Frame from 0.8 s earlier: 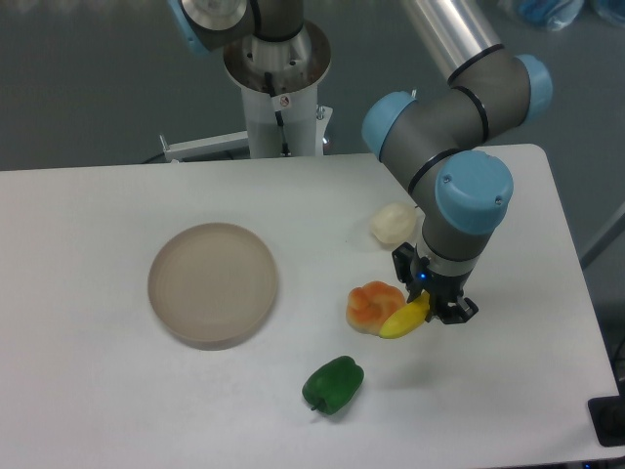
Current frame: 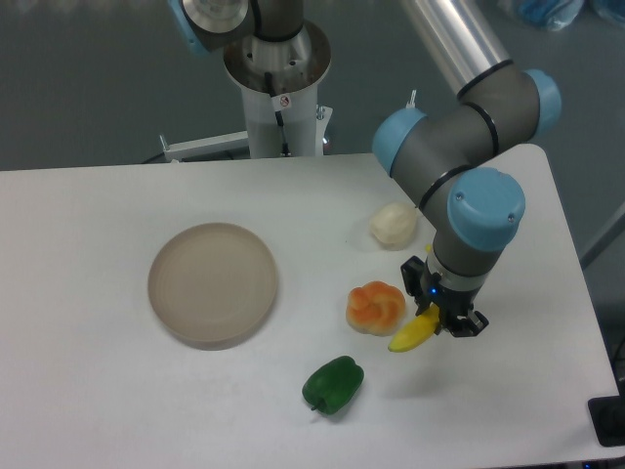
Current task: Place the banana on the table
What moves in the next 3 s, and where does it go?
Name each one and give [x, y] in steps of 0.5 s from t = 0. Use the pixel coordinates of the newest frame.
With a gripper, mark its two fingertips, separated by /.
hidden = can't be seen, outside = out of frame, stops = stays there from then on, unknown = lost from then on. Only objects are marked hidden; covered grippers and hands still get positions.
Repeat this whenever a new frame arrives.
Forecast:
yellow banana: [434, 305] [444, 321] [449, 333] [447, 336] stops
gripper: [429, 319]/[427, 318] [445, 334]/[443, 332] [449, 348]/[447, 346] [452, 358]/[436, 343] [470, 371]/[429, 332] [488, 345]/[445, 304] [494, 340]/[448, 298]

